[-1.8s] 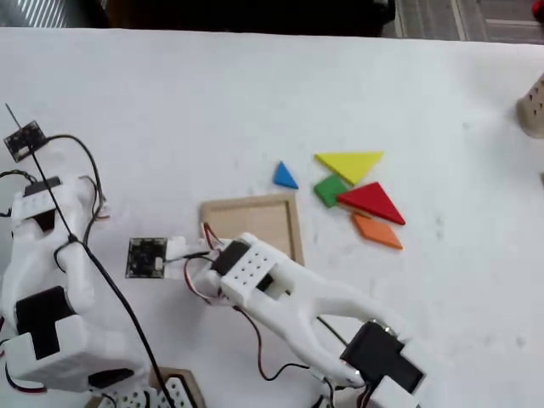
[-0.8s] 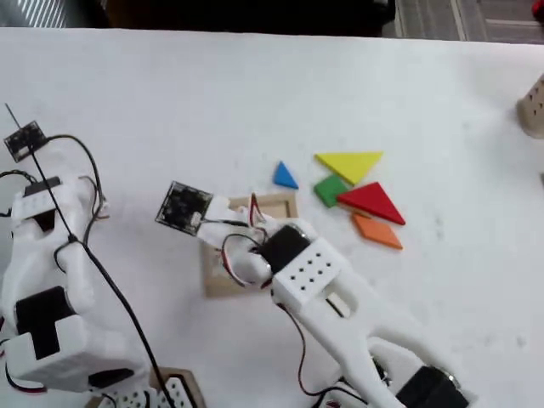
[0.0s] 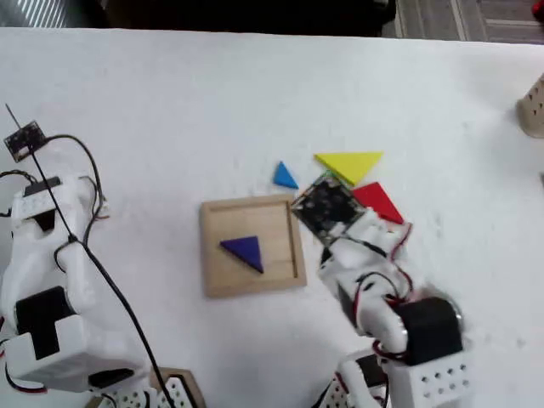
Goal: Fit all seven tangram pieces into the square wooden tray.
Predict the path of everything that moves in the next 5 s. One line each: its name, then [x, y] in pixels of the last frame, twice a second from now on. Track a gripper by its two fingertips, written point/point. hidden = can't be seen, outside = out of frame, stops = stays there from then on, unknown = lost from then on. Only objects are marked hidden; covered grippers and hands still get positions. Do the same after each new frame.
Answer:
right gripper: [349, 298]/[368, 281] [373, 278]/[390, 266] [397, 258]/[411, 252] [404, 244]/[416, 241] [342, 252]/[352, 248] [279, 260]/[287, 254] [255, 257]/[263, 251] [257, 247]/[265, 242] [259, 238]/[267, 232] [263, 231]/[270, 225] [266, 223]/[274, 218]

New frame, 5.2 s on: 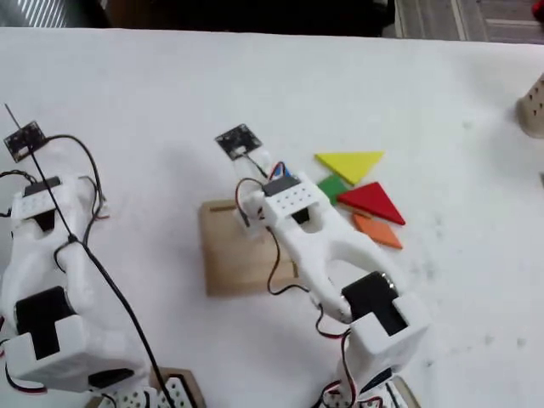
orange parallelogram: [377, 231] [377, 231] hidden hidden hidden [377, 231] hidden hidden [362, 226] [355, 229] [351, 232]
left gripper: [80, 209]/[88, 207] [80, 209]/[88, 207] [80, 209]/[88, 207] [89, 213]/[98, 211] [101, 217]/[109, 216] [112, 221]/[121, 221] [113, 224]/[121, 224] stops
right gripper: [268, 220]/[275, 215] [281, 214]/[289, 209] [339, 215]/[349, 212] [360, 221]/[370, 219] [368, 229]/[378, 226] [377, 237]/[387, 234] [378, 238]/[390, 226] [379, 239]/[393, 219] [372, 238]/[387, 216] [364, 236]/[375, 213] [362, 245]/[369, 222]

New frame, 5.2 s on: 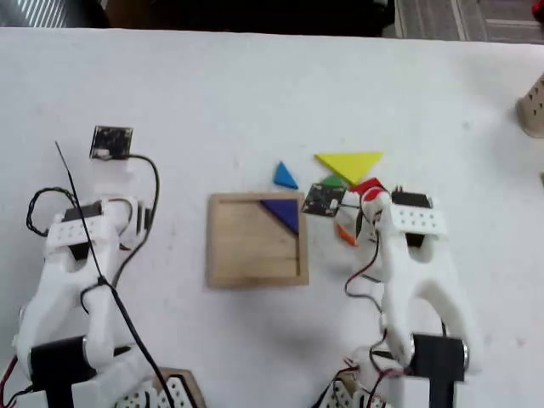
orange parallelogram: [350, 234] [350, 234] hidden hidden [349, 242] [353, 246] [312, 246] [282, 246] [275, 247] stops
left gripper: [113, 228]/[122, 229] [113, 228]/[122, 229] [113, 228]/[122, 229] [113, 228]/[122, 229] [113, 228]/[122, 229] [113, 228]/[122, 229] [113, 228]/[122, 229] [113, 228]/[122, 229] [113, 228]/[122, 229] [137, 233]/[145, 234] [196, 247]/[204, 249]
right gripper: [361, 250]/[367, 227] [356, 254]/[363, 231] [349, 249]/[357, 226] [346, 241]/[356, 222] [345, 240]/[362, 225] [348, 238]/[365, 228] [304, 241]/[321, 230] [274, 241]/[292, 230] [295, 241]/[316, 231] [348, 246]/[369, 241] [378, 252]/[395, 249]

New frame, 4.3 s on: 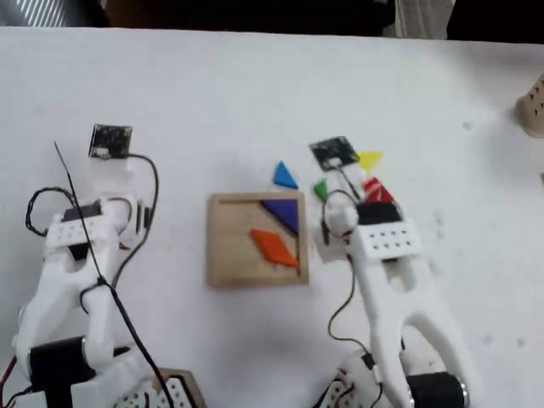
orange parallelogram: [275, 247] [276, 248] [277, 249] [281, 248] [290, 247] stops
left gripper: [113, 228]/[122, 229] [172, 242]/[181, 243] [231, 256]/[240, 257] [253, 248]/[262, 249] [269, 244]/[277, 247] [256, 242]/[265, 244] [237, 238]/[246, 240] [218, 235]/[226, 236] [136, 226]/[145, 224] [124, 228]/[132, 226] [123, 220]/[132, 218]
right gripper: [336, 244]/[358, 237] [366, 250]/[384, 246] [396, 256]/[411, 254] [402, 257]/[416, 256] [402, 256]/[416, 255] [402, 256]/[416, 255] [402, 257]/[416, 256] [401, 258]/[416, 257] [401, 258]/[416, 257] [417, 230]/[432, 231] [403, 207]/[419, 208]

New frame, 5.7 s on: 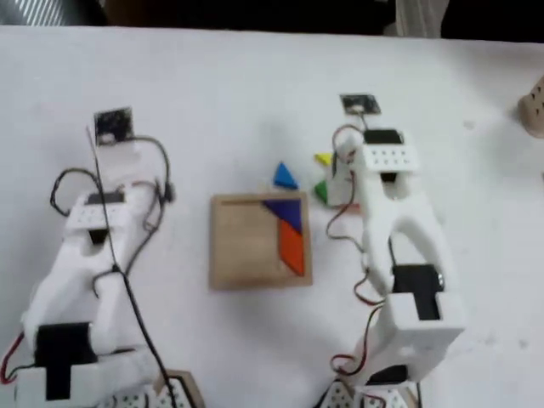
small blue triangle: [284, 177] [284, 177] [284, 177] [284, 177] [284, 177] [284, 177] hidden hidden [295, 175] [302, 173] [264, 217]
left gripper: [130, 209]/[139, 207] [131, 209]/[139, 207] [131, 209]/[139, 207] [111, 206]/[120, 204] [95, 197]/[104, 194] stops
right gripper: [342, 194]/[359, 192] [338, 195]/[355, 192] [305, 186]/[323, 181] [282, 180]/[300, 172] [275, 177]/[294, 168] [275, 178]/[295, 168] [279, 184]/[297, 168] [286, 179]/[298, 168] [288, 178]/[300, 168] [294, 176]/[307, 168] [257, 220]/[269, 211]

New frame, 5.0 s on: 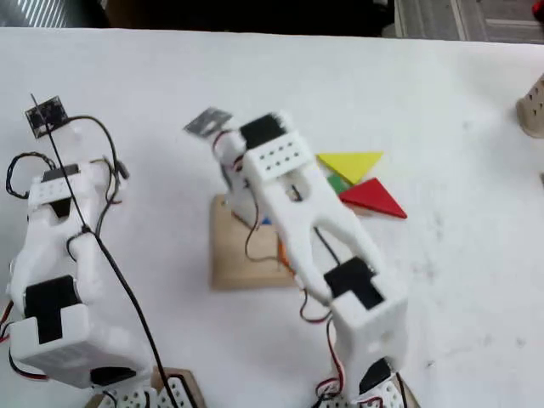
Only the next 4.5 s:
small blue triangle: [264, 217] [248, 240] hidden [243, 239] [243, 239] hidden hidden hidden hidden [239, 216]
left gripper: [93, 196]/[101, 193] [93, 196]/[101, 193] [94, 196]/[103, 193] [110, 200]/[118, 198] [141, 212]/[150, 213] [178, 225]/[186, 227] [216, 237]/[223, 241] [243, 241]/[250, 246] [236, 237]/[243, 241] [225, 229]/[233, 232]
right gripper: [257, 220]/[269, 211] [240, 245]/[251, 231] [250, 248]/[260, 229] [297, 254]/[310, 238] [374, 271]/[393, 262] [380, 273]/[398, 265] [386, 275]/[404, 268] [391, 277]/[409, 271] stops

